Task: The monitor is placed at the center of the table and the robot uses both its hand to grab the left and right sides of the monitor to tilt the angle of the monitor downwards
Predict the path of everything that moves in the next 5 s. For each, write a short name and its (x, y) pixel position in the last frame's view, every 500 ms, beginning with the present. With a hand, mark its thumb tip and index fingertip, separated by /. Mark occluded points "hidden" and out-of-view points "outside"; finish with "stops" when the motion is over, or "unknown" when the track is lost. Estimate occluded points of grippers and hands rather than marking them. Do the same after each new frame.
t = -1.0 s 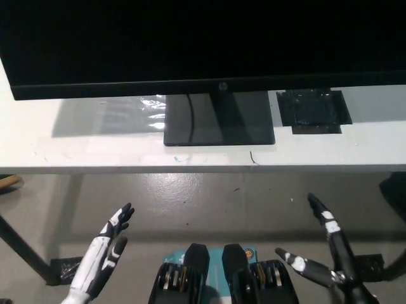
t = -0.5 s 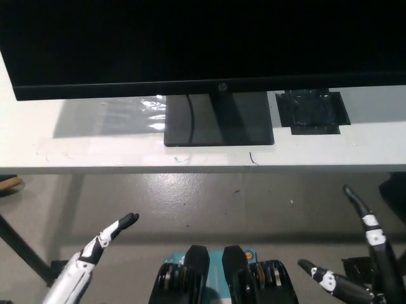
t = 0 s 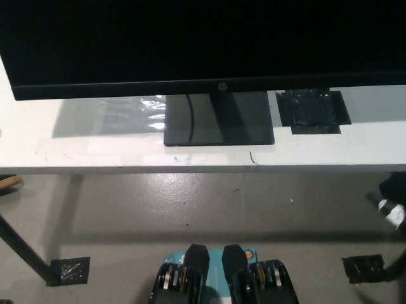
left robot hand: outside outside outside outside outside outside outside outside (8, 36)/(1, 22) (9, 36)/(4, 21) (12, 33)/(9, 16)
right robot hand: (368, 195)/(405, 143) (399, 157)/(405, 108) outside outside outside (400, 55)/(405, 25) (394, 55)/(405, 25) (390, 58)/(405, 27) (389, 62)/(405, 31) (386, 63)/(405, 32) (380, 66)/(405, 36)

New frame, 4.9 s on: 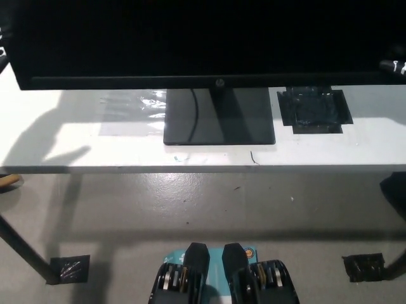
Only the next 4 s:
left robot hand: (11, 34)/(8, 18) (16, 30)/(15, 9) (24, 32)/(19, 8) (25, 83)/(24, 59) outside (1, 199)/(16, 160) (14, 207)/(32, 167) (66, 222)/(88, 178) (98, 223)/(112, 193)
right robot hand: (381, 65)/(405, 35) (376, 70)/(405, 39) (375, 64)/(405, 35) (373, 58)/(405, 31) (377, 61)/(405, 37) (385, 122)/(405, 96) outside (311, 234)/(341, 169) (280, 233)/(308, 183)

